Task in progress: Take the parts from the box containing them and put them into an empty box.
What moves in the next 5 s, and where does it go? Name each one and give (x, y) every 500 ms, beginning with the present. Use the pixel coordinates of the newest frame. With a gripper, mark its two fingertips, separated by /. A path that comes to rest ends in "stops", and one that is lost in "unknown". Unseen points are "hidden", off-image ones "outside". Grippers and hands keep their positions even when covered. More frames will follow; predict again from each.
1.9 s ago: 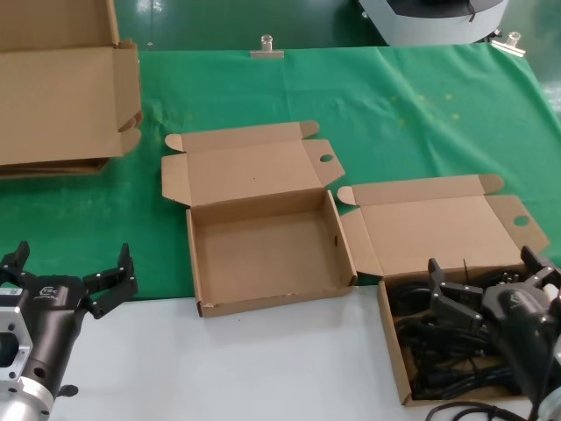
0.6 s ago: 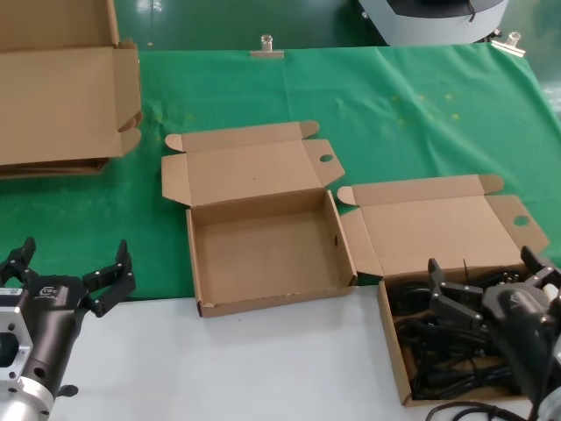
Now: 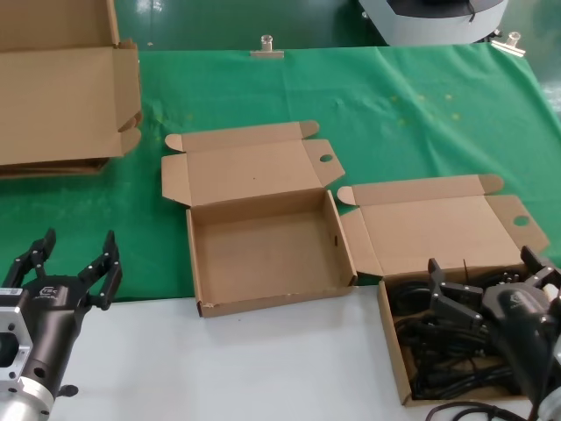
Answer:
bundled black power cable: (479, 334) (479, 334) (479, 334) (479, 334) (479, 334) (479, 334) (479, 334) (479, 334) (479, 334) (476, 326) (465, 304)
robot's left gripper: (62, 251)/(120, 254) (81, 248)/(105, 249) (88, 247)/(99, 248) stops
robot's right gripper: (440, 261)/(529, 248) (438, 263)/(529, 250) (435, 279)/(524, 251) (448, 324)/(515, 255) (496, 356)/(522, 263) (483, 359)/(494, 268) (466, 353)/(476, 267) (460, 349)/(470, 274) (458, 336)/(465, 292) (458, 324)/(461, 306) (457, 299)/(460, 287)

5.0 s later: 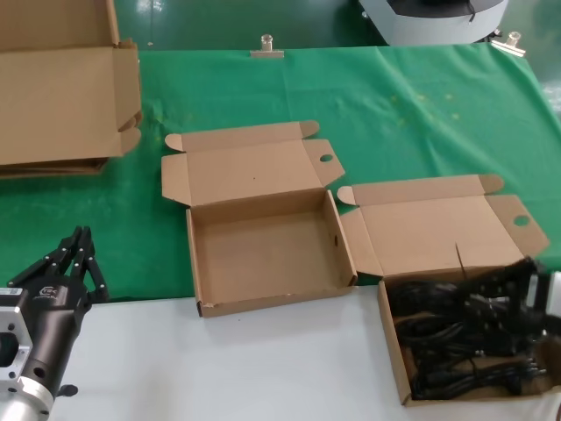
bundled black power cable: (465, 304) (412, 257) (339, 241) (305, 237) (282, 233) (272, 234) (271, 239) (272, 244) (273, 249) stops
robot's right gripper: (457, 299)/(460, 287) (396, 247)/(398, 235) (317, 234)/(319, 222) (280, 235)/(283, 224) (257, 226)/(259, 217) (248, 227)/(251, 218) (249, 233)/(252, 224) (250, 235)/(256, 218) (267, 223)/(288, 181) (315, 215)/(360, 155) (359, 213)/(428, 155)

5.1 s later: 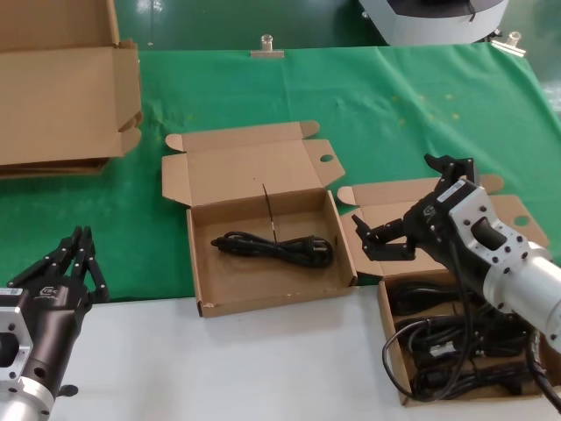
robot's left gripper: (89, 247)/(98, 248) (84, 248)/(102, 248) (70, 249)/(114, 251) (52, 254)/(128, 257) (43, 258)/(133, 261) stops
robot's right gripper: (359, 214)/(430, 155) (358, 217)/(433, 162) (366, 220)/(446, 173) (383, 226)/(468, 189) (408, 238)/(496, 213) (436, 256)/(526, 244) (440, 259)/(529, 249) stops

